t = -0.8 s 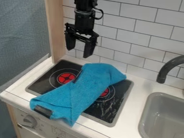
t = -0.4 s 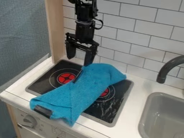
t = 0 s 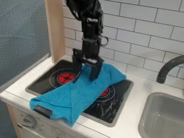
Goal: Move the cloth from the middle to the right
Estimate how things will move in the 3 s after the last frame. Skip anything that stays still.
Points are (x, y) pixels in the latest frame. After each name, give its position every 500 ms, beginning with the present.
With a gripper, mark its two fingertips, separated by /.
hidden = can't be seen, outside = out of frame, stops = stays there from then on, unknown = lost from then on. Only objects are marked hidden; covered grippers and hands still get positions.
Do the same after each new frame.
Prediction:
blue cloth: (80, 92) (80, 93) (83, 91) (90, 87) (99, 85) (103, 85) (104, 87)
black robot gripper: (76, 73)/(92, 81) (76, 80)/(91, 88) (79, 83)/(94, 90) (88, 78)/(103, 84) (97, 77)/(111, 83) (102, 78)/(117, 84) (105, 76)/(123, 81)

